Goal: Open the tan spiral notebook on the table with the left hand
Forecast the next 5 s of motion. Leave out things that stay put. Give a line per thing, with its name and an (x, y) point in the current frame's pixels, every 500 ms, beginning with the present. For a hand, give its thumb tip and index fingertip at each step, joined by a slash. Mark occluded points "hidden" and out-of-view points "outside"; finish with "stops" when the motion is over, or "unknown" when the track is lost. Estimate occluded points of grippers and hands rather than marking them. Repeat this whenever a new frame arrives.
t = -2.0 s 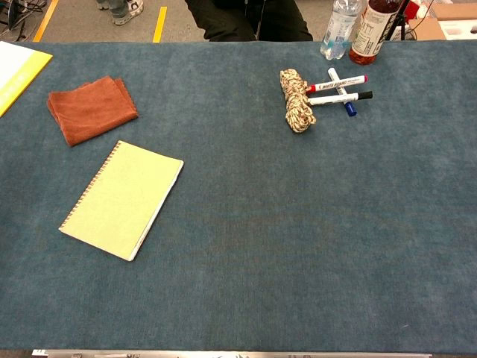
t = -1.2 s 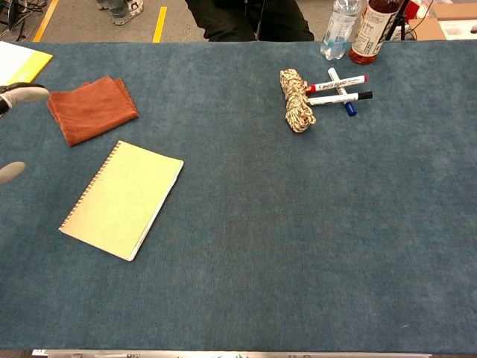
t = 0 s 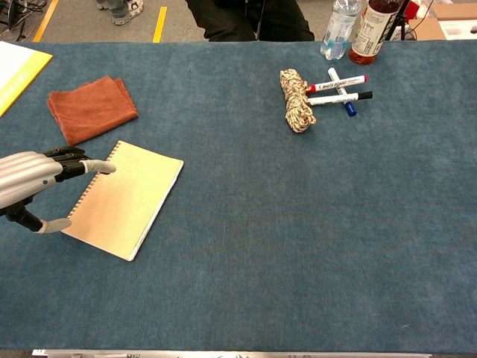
tan spiral notebook: (123, 198) (123, 198) (123, 198) (124, 197) (128, 190) (130, 185) (130, 185) (130, 185) (130, 185) (134, 196) (144, 217)
left robot hand: (72, 222)/(116, 169) (73, 237)/(117, 181) (78, 238)/(121, 184) (71, 234)/(112, 182) (75, 208)/(109, 155) (91, 153)/(108, 104) (134, 129)/(132, 122) (145, 134)/(140, 126) (140, 138)/(135, 126) (152, 154)/(148, 142) (156, 187)/(171, 155)

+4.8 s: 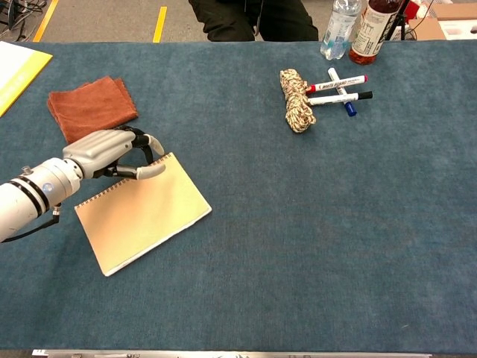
tan spiral notebook: (141, 212) (148, 225) (148, 225) (148, 225) (148, 225) (148, 221) (148, 208) (150, 190) (159, 179) stops
left robot hand: (165, 167)/(162, 154) (141, 216)/(183, 155) (123, 254)/(176, 194) (121, 270)/(175, 212) (120, 282)/(173, 226) (117, 278)/(168, 223) (106, 248)/(148, 192) (97, 204)/(132, 150) (102, 171)/(131, 124) (120, 158)/(138, 125) (172, 165)/(178, 139)

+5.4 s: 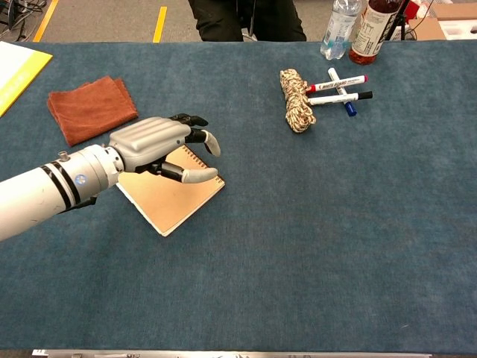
tan spiral notebook: (162, 177) (162, 177) (159, 178) (150, 180) (141, 181) (141, 181) (140, 181) (134, 183) (127, 185) stops
left robot hand: (218, 172)/(218, 155) (236, 190)/(233, 171) (231, 202)/(228, 181) (211, 212)/(210, 189) (182, 212)/(185, 187) (183, 205)/(188, 180) (200, 207)/(202, 182) (187, 217)/(192, 190) (155, 214)/(175, 184) (110, 193)/(154, 163) (83, 195)/(131, 161)

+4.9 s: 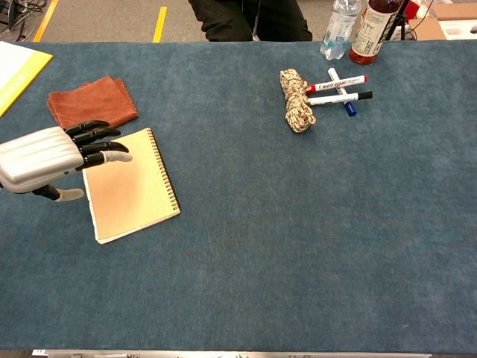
tan spiral notebook: (127, 185) (127, 185) (127, 185) (139, 181) (163, 174) (175, 169) (162, 170) (114, 170) (99, 181) (101, 196) (116, 204)
left robot hand: (83, 193)/(132, 158) (81, 201)/(127, 170) (91, 202)/(135, 171) (106, 200)/(148, 167) (133, 190)/(163, 164) (152, 179)/(172, 173) (140, 172)/(154, 175) (85, 161)/(97, 168) (98, 169)/(107, 179) (151, 179)/(162, 188) (178, 186)/(187, 195)

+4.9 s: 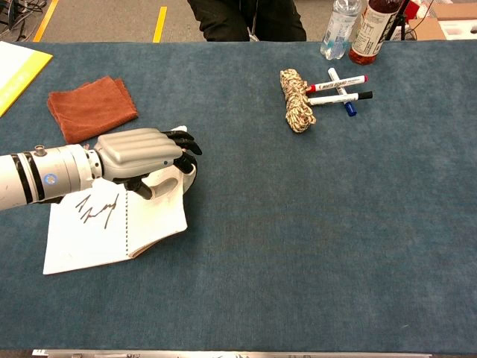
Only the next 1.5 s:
tan spiral notebook: (116, 203) (117, 210) (119, 214) (119, 214)
left robot hand: (177, 181)/(183, 192) (180, 206)/(203, 205) (162, 192)/(205, 137) (57, 155)/(67, 84)

